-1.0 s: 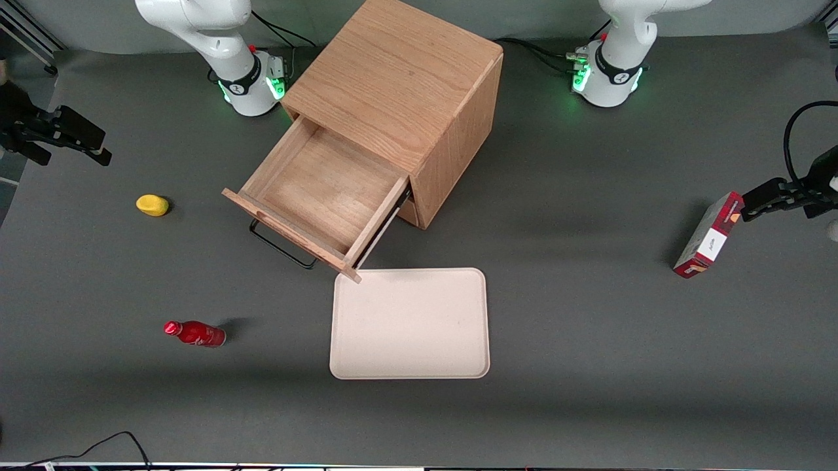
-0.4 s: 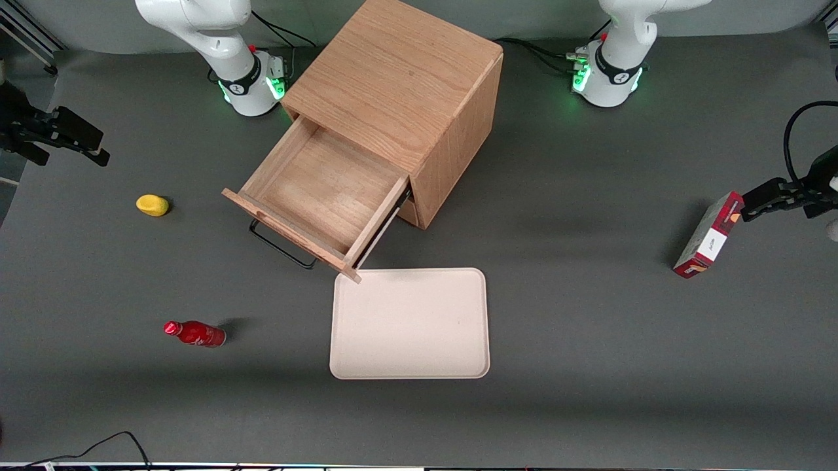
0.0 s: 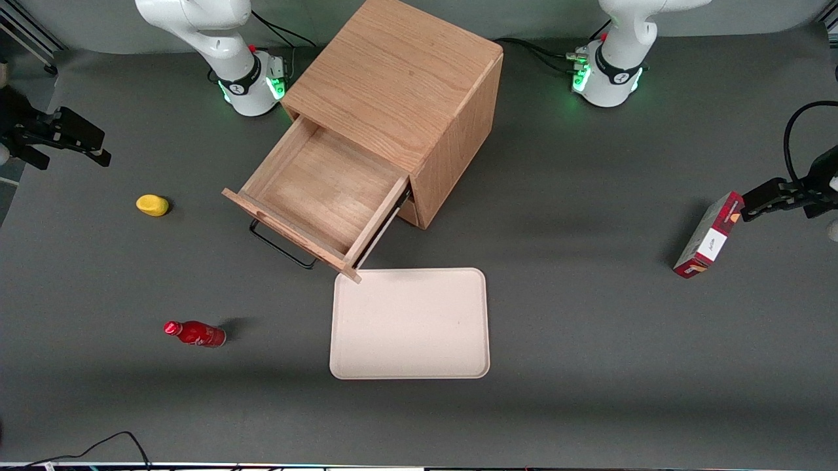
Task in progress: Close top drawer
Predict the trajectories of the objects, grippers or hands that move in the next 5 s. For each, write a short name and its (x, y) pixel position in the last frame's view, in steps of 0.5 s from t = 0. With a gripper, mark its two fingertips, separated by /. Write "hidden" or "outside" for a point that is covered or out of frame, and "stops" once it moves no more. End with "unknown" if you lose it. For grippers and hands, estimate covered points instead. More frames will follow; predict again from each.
wooden top drawer: (322, 195) (322, 195) (322, 195) (322, 195) (322, 195) (322, 195) (322, 195) (322, 195) (324, 192) (328, 188) (342, 170)
gripper: (51, 166)/(108, 162) (55, 175)/(113, 161) (145, 212)/(196, 185) (146, 221)/(192, 186) (179, 243)/(211, 201) (203, 255)/(230, 215) (239, 275)/(263, 240) (257, 276)/(280, 243) (261, 276)/(284, 244) (267, 264)/(291, 234) (280, 243)/(304, 215)

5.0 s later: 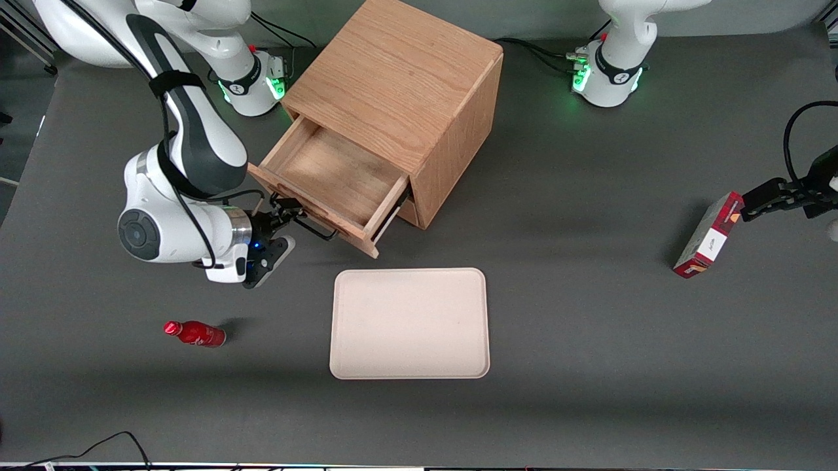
wooden top drawer: (342, 170) (354, 151) (366, 135) (375, 121) stops
gripper: (280, 243)/(304, 215) (295, 221)/(319, 193) (309, 199)/(333, 172) (318, 185)/(343, 158) (317, 184)/(343, 158) (306, 175)/(331, 147) (275, 162)/(303, 131) (145, 112)/(196, 89) (33, 115)/(93, 111) (57, 158)/(110, 160) (48, 157)/(103, 159)

